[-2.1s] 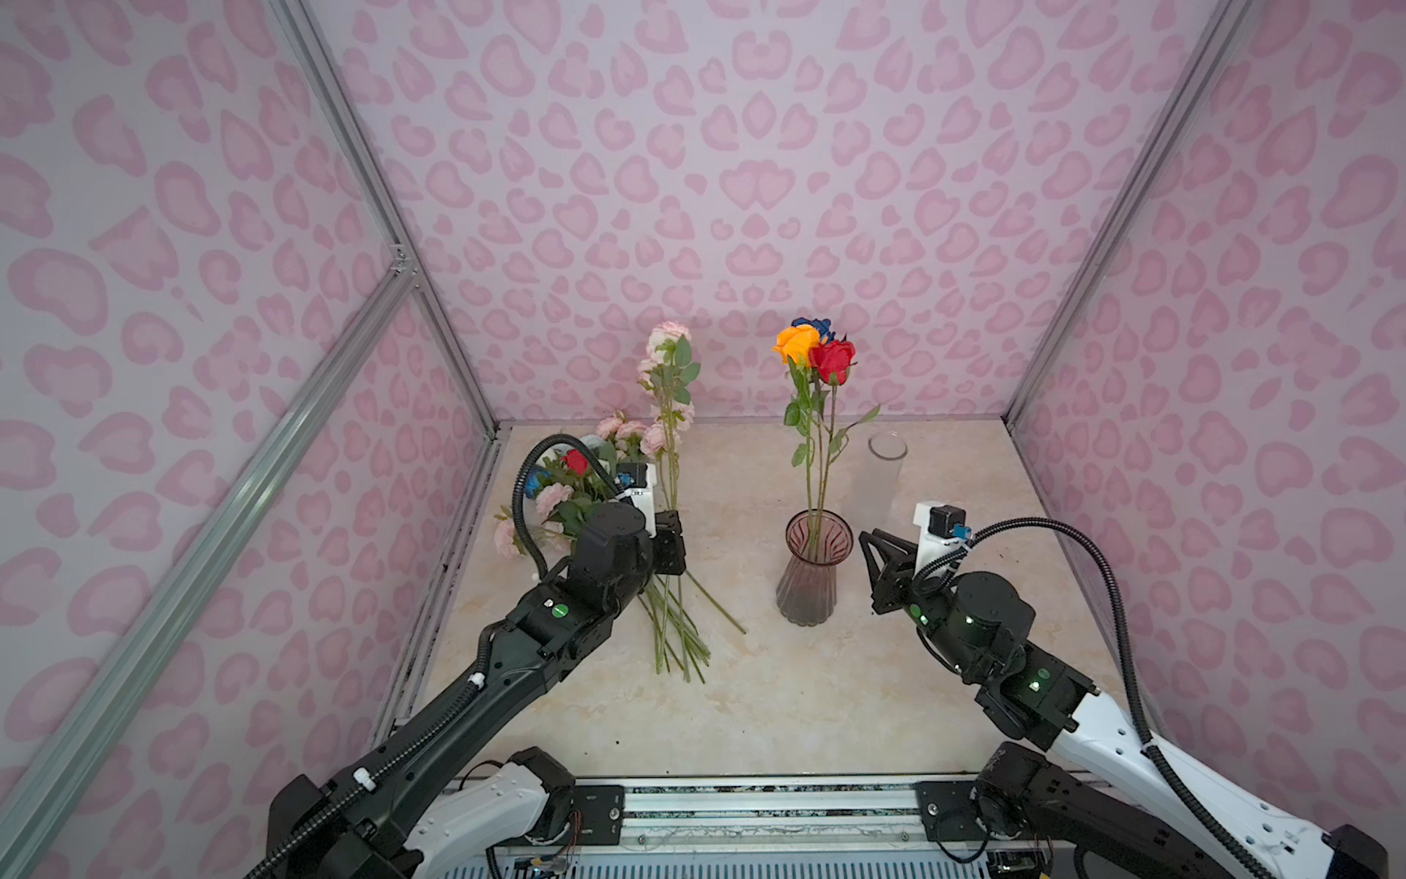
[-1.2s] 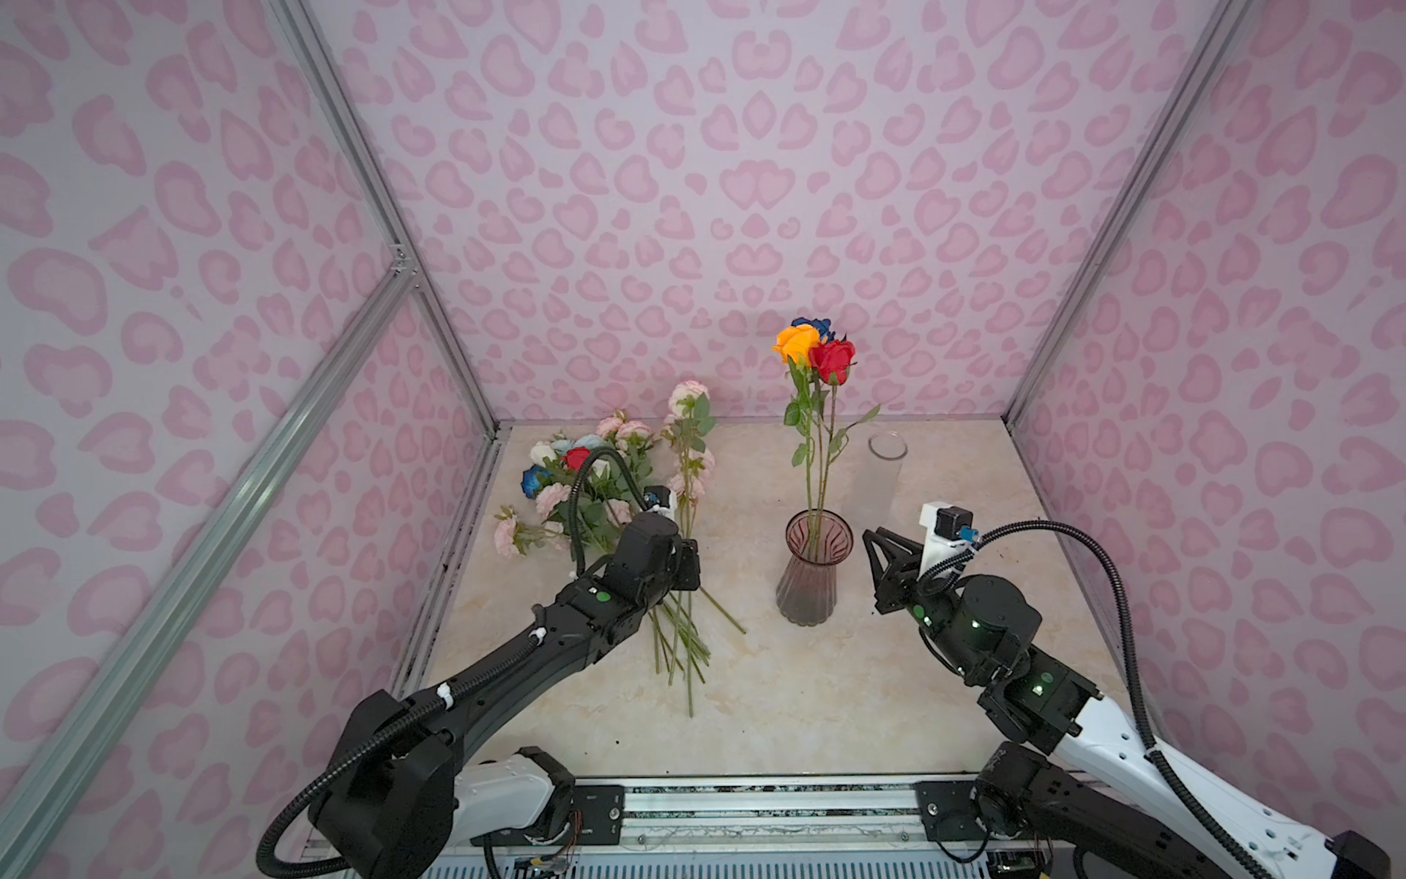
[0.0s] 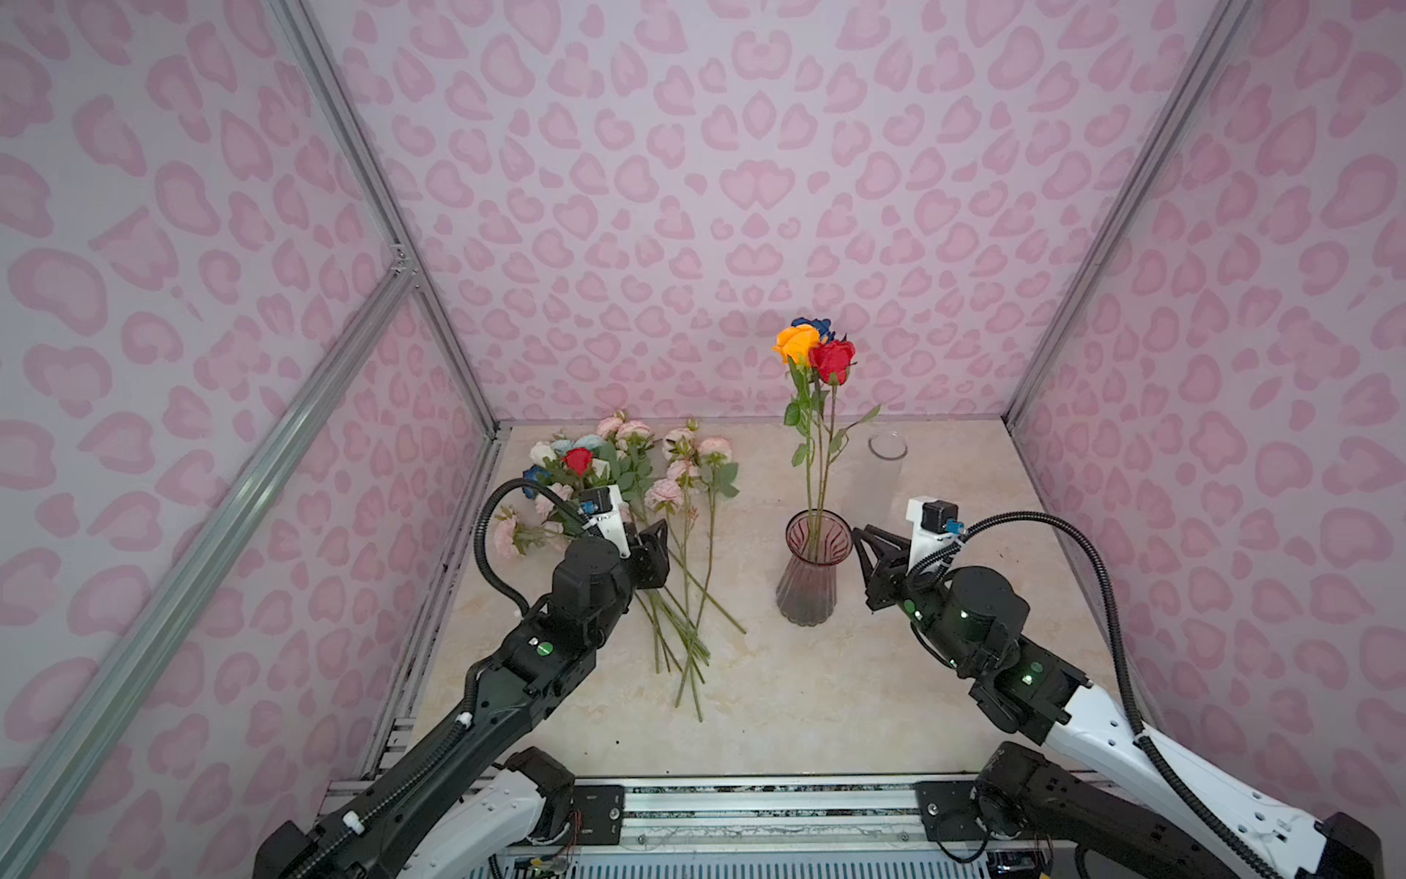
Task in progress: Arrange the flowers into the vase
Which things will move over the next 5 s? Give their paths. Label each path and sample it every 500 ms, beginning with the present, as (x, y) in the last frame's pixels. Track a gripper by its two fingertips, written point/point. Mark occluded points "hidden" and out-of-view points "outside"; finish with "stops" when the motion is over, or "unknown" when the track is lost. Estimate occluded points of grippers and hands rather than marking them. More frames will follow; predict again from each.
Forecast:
pink peony spray: (681, 545) (683, 545) (682, 545) (674, 528) (653, 448) (701, 407) (758, 423) (769, 421) (852, 347) (933, 295) (868, 390)
robot's left gripper: (637, 526)/(666, 523) (670, 531)/(697, 527) (681, 568)/(693, 566) (681, 537)/(683, 537) (656, 497)/(659, 497) (714, 499)/(716, 501) (749, 525)/(752, 527) (736, 517)/(752, 531) (681, 530)/(710, 546) (665, 553)/(693, 563) (674, 561)/(702, 569)
robot's right gripper: (854, 531)/(864, 529) (856, 532)/(869, 530) (855, 539)/(871, 536) (857, 538)/(873, 535) (857, 533)/(872, 530) (795, 522)/(816, 503) (737, 519)/(752, 501) (734, 505)/(735, 504) (805, 416)/(807, 415) (878, 369)/(880, 368) (839, 454)/(840, 453)

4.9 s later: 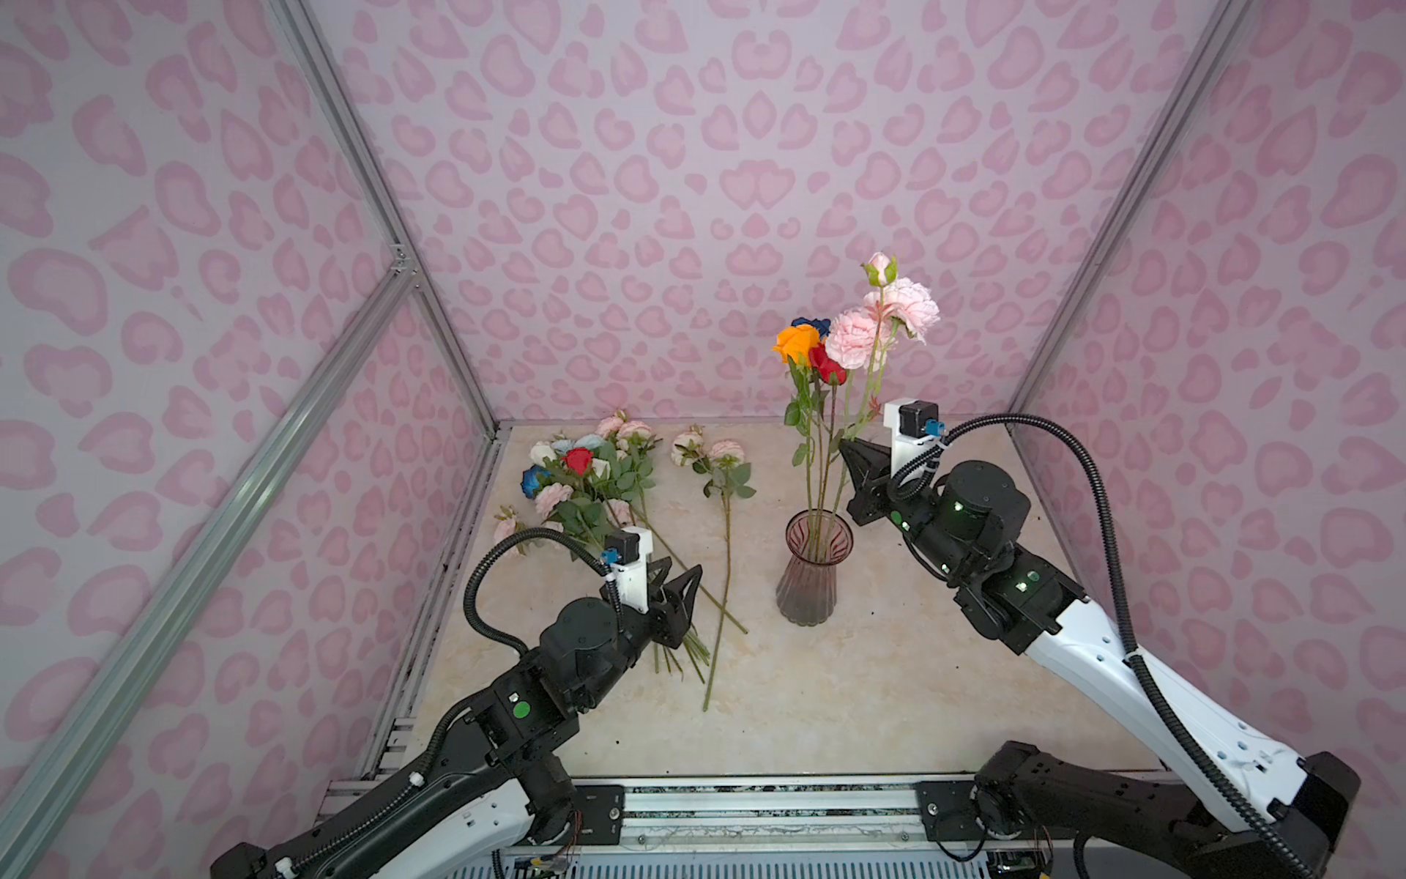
pink rose spray with leaves: (723, 534) (723, 534) (723, 534) (723, 534) (723, 534) (723, 534) (723, 534) (723, 534) (723, 534) (721, 505) (697, 455)
pink peony spray: (868, 378) (868, 439) (863, 450) (877, 454) (886, 456) (879, 446) (863, 424) stops
robot's left gripper: (672, 560)/(700, 568) (680, 564)/(707, 572) (686, 567)/(714, 575) (688, 563)/(716, 569) (692, 561)/(721, 566) (701, 556)/(730, 561) (671, 560)/(698, 560) (698, 558)/(719, 558) (726, 580)/(733, 581) (725, 570)/(727, 570) (683, 542)/(686, 542)
robot's right gripper: (842, 443)/(844, 442) (838, 475)/(845, 473) (837, 478)/(850, 475) (845, 482)/(863, 478) (847, 492)/(876, 485) (863, 501)/(892, 492) (888, 534)/(914, 527) (893, 547)/(919, 543) (895, 550)/(920, 547) (899, 545)/(923, 542) (888, 524)/(908, 517)

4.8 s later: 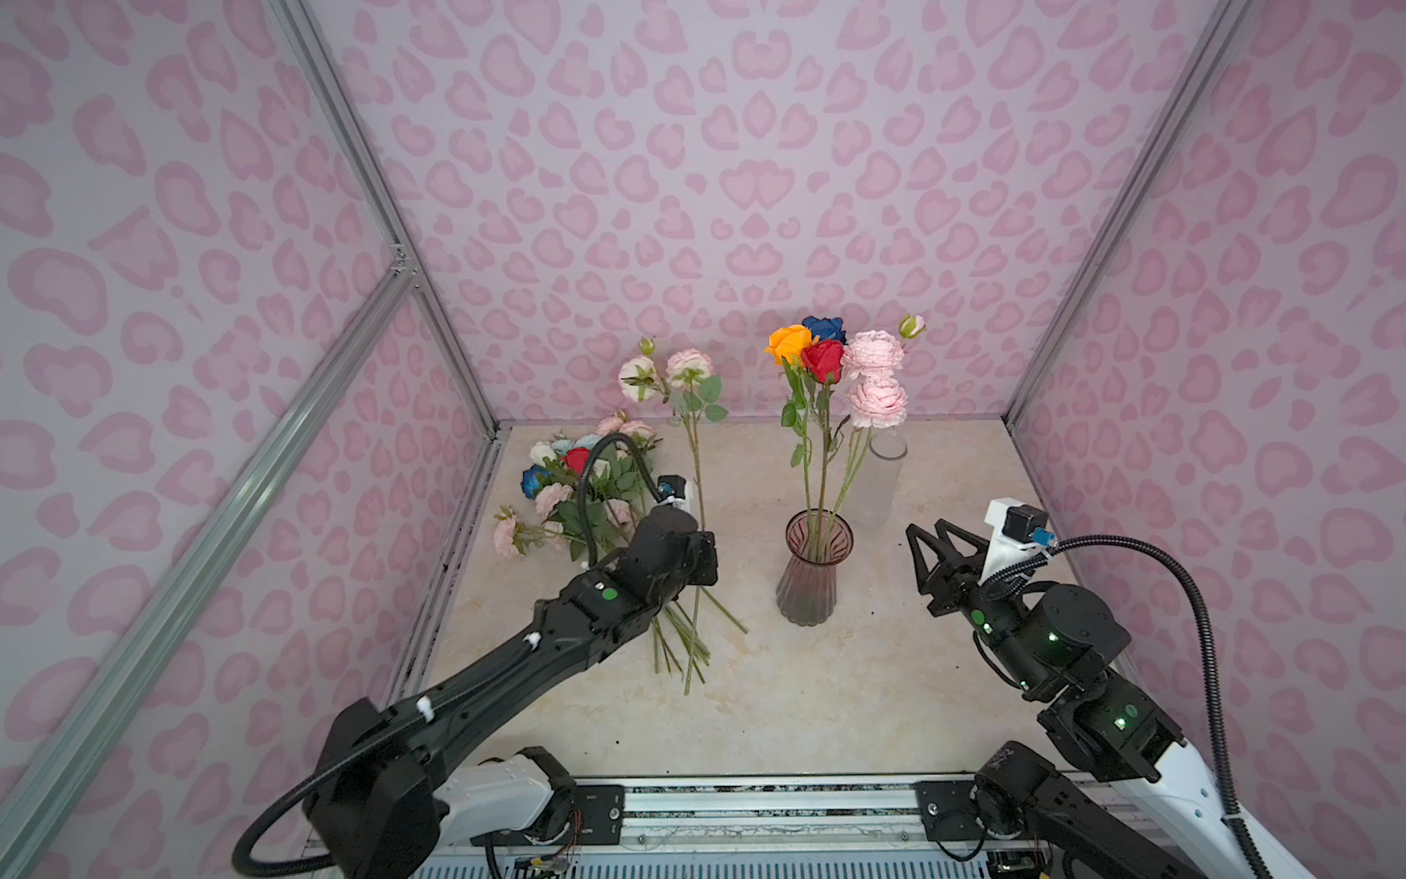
pink rose spray with leaves: (690, 470) (712, 425) (723, 404) (738, 370) (779, 339) (830, 333) (858, 372) (846, 388) stops
robot's left gripper: (703, 537)/(705, 537) (699, 552)/(701, 553) (725, 567)/(727, 569) (700, 549)/(721, 563) (648, 548)/(682, 556) (644, 550)/(678, 556) (647, 555)/(681, 561) (651, 557)/(684, 563) (654, 555)/(687, 561) (629, 551)/(666, 548) (649, 562)/(671, 559)
robot's right gripper: (907, 528)/(932, 523) (806, 522)/(827, 502) (714, 506)/(734, 486) (711, 491)/(713, 489) (815, 401)/(818, 399) (865, 384)/(869, 382) (833, 471)/(838, 469) (823, 485)/(830, 482) (825, 485)/(835, 480) (838, 498)/(852, 490) (878, 531)/(894, 524)

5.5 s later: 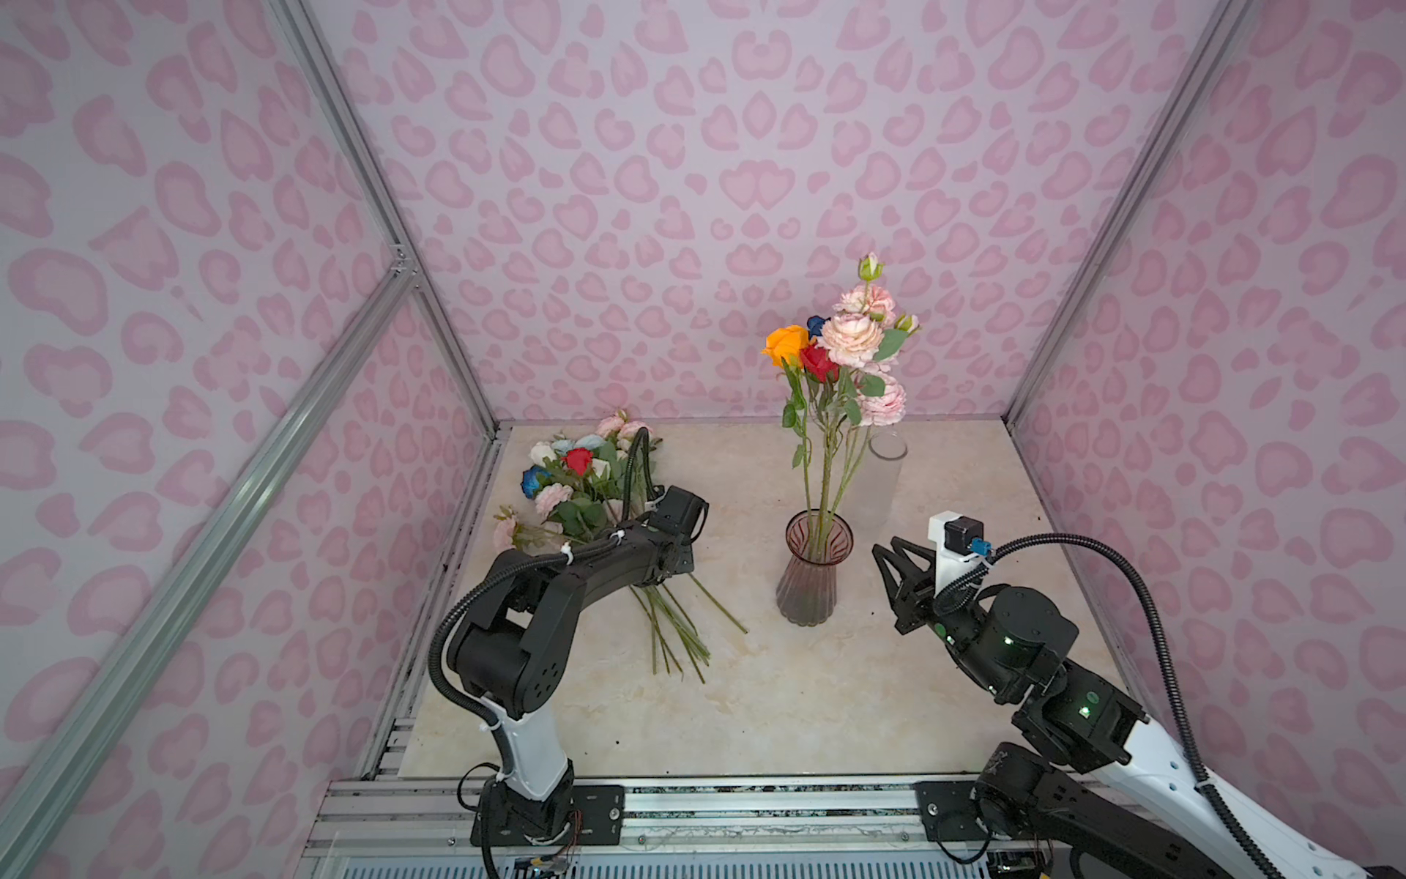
pink rose spray with leaves: (637, 510) (637, 510) (639, 510) (639, 510) (639, 510) (672, 472) (688, 386) (746, 354) (761, 340) (827, 261) (880, 251)
robot's left gripper: (654, 556)/(669, 554) (661, 546)/(678, 545) (650, 548)/(665, 547) (645, 535)/(660, 534) (646, 548)/(651, 548) (676, 517)/(678, 517) (681, 499)/(683, 500) (742, 537)/(744, 539) (730, 538)/(736, 543) (661, 533)/(692, 545) (645, 545)/(676, 552)
robot's right gripper: (876, 546)/(891, 540) (880, 542)/(895, 537) (879, 541)/(895, 536) (876, 542)/(892, 537) (877, 541)/(893, 536) (879, 535)/(894, 530) (878, 514)/(893, 507) (750, 520)/(770, 498) (717, 499)/(717, 497) (755, 443)/(756, 442) (842, 386)/(843, 385)

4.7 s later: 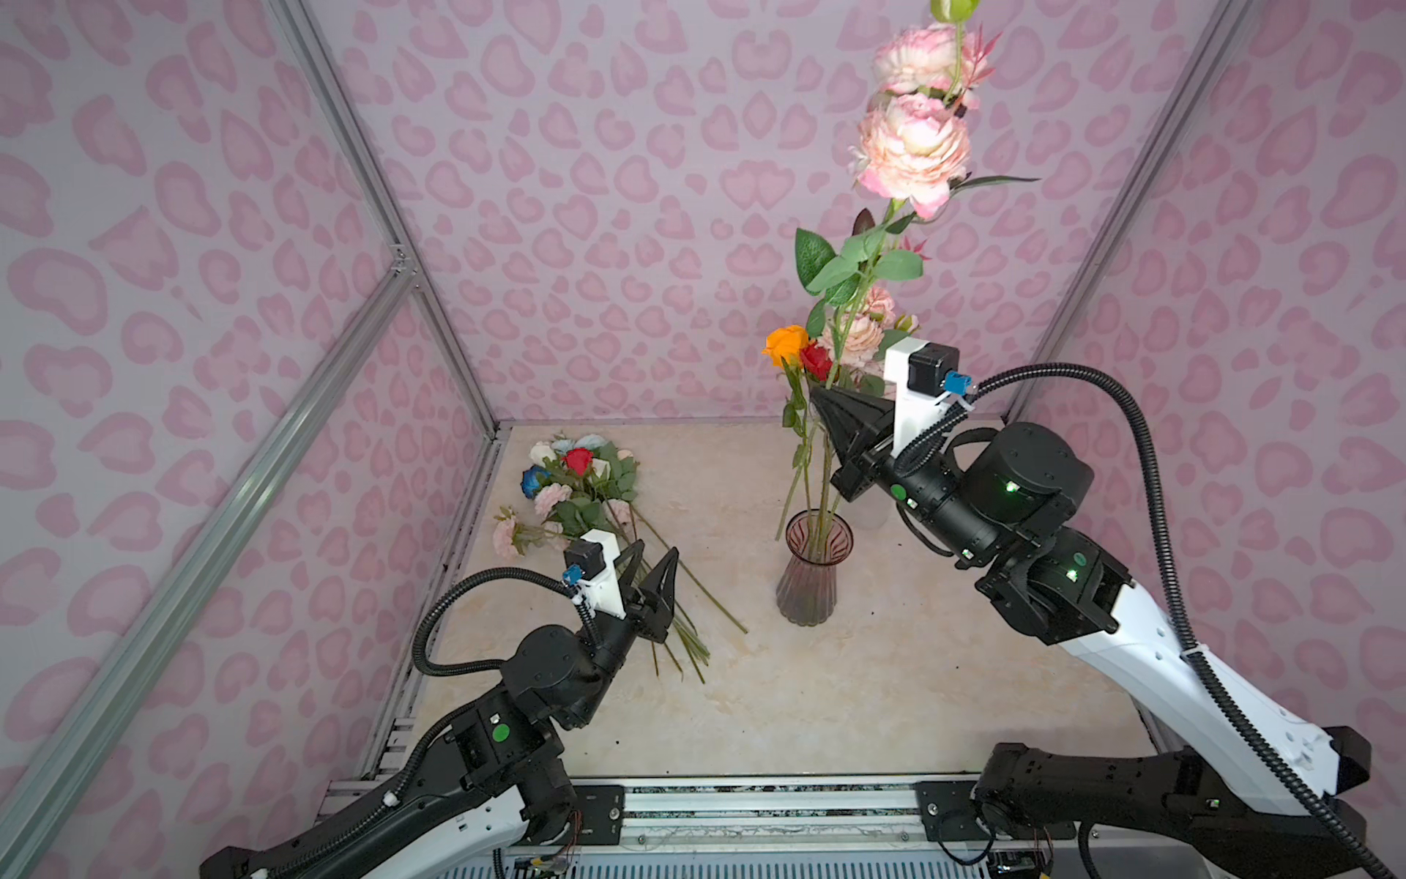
pink rose spray with leaves: (879, 215) (881, 275) (839, 358) (813, 391) (812, 391) (813, 391) (813, 391) (813, 391) (813, 389) (793, 400) (765, 407)
robot's right gripper: (815, 390)/(816, 389) (838, 417)/(839, 416) (812, 479)/(818, 477) (814, 499)/(823, 496) (816, 513)/(827, 509) (826, 508)/(841, 503) (832, 501)/(848, 495) (797, 475)/(815, 467) (800, 469)/(804, 467) (797, 479)/(800, 477) (793, 488)/(798, 486)

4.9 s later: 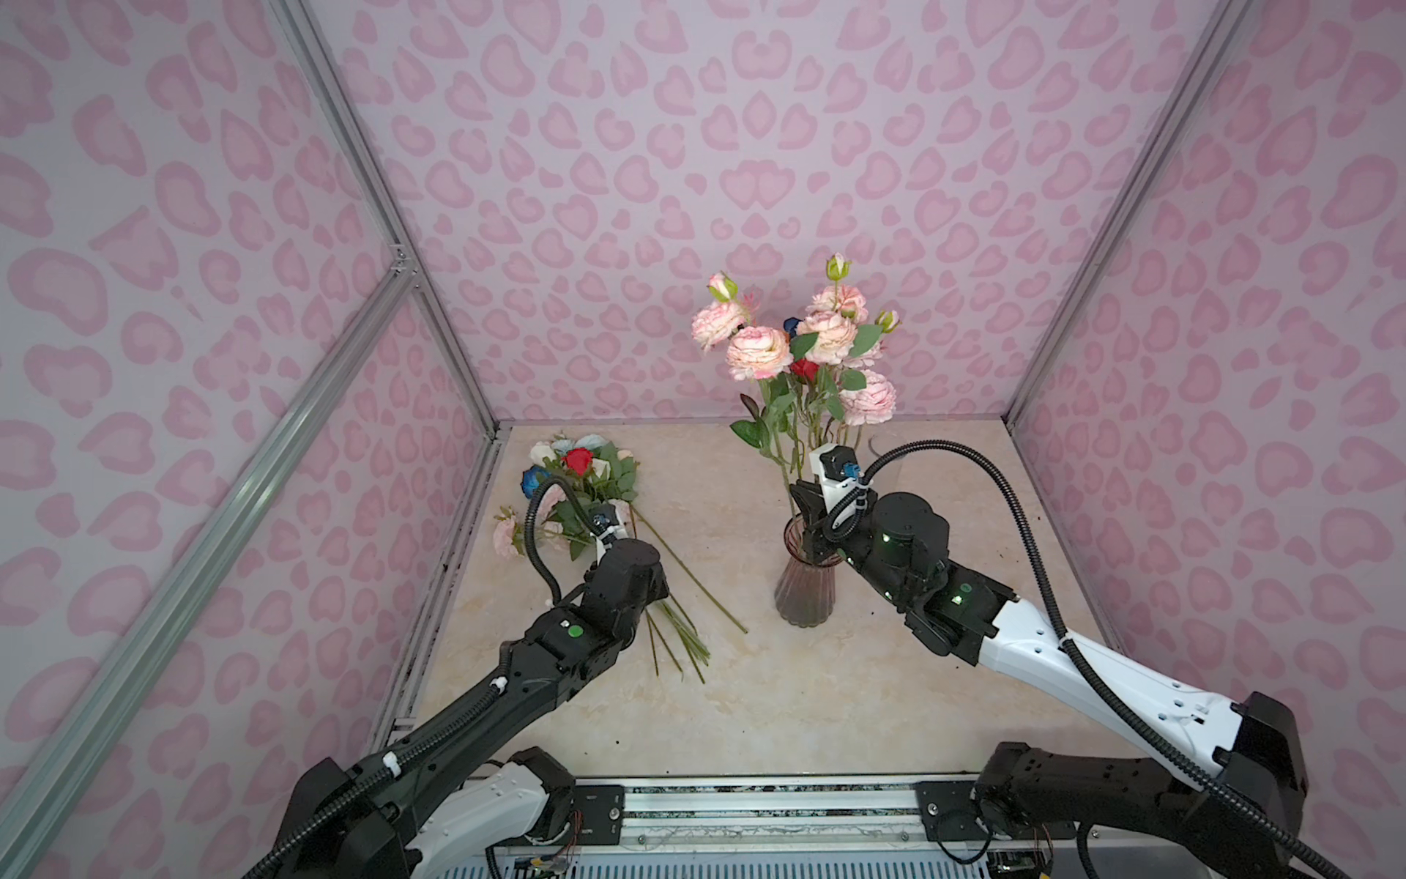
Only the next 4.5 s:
single peach rose: (622, 545) (622, 545) (622, 545) (623, 545) (637, 545) (639, 545) (639, 545) (651, 507) (616, 415) (675, 341)
robot's left gripper: (624, 555)/(652, 548) (624, 556)/(652, 549) (618, 556)/(648, 547) (632, 580)/(645, 576) (632, 580)/(642, 577) (632, 598)/(645, 595) (634, 618)/(640, 617) (647, 587)/(649, 586) (633, 548)/(635, 548) (652, 534)/(654, 535)
robot's right gripper: (792, 487)/(797, 484) (798, 490)/(804, 487) (802, 504)/(813, 496) (842, 531)/(854, 524) (844, 535)/(857, 529) (842, 534)/(854, 528) (840, 536)/(852, 530) (841, 535)/(853, 530) (848, 524)/(860, 518) (805, 487)/(828, 465)

